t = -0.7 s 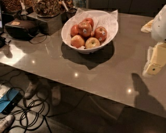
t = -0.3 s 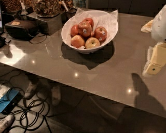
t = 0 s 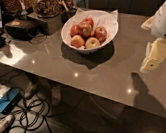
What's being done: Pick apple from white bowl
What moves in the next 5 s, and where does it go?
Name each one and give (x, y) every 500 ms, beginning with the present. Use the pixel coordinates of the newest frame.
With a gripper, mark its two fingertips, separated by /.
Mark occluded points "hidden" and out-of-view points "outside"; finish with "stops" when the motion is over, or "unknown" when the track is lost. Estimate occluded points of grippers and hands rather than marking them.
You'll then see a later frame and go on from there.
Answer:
robot gripper: (143, 71)/(142, 27) (131, 62)/(130, 23) (127, 58)/(127, 21) (117, 56)/(122, 20) (110, 51)/(115, 17) (105, 48)/(109, 15) (98, 45)/(104, 17) (92, 42)/(99, 18) (89, 39)/(96, 19) (87, 37)/(93, 19) (86, 38)/(92, 20)

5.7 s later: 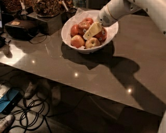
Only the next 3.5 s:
red apple with sticker: (85, 29) (85, 29) (85, 29) (85, 29) (84, 28) (83, 27) (79, 25) (77, 23)
robot gripper: (85, 38)/(91, 21) (81, 37)/(87, 22) (80, 36)/(87, 23) (80, 35)/(87, 24) (80, 34)/(86, 23) (78, 33)/(85, 22) (75, 32)/(82, 20) (72, 30)/(80, 19)

